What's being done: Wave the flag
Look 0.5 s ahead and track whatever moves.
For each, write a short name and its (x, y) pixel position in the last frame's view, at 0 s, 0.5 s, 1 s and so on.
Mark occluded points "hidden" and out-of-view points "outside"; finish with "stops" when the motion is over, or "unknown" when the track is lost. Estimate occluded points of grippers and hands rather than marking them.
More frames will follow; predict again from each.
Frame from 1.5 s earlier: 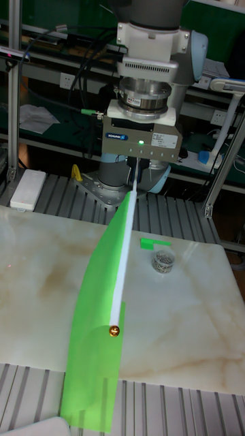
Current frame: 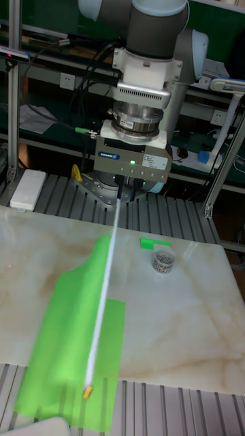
green flag with white pole: (77, 347) (58, 353)

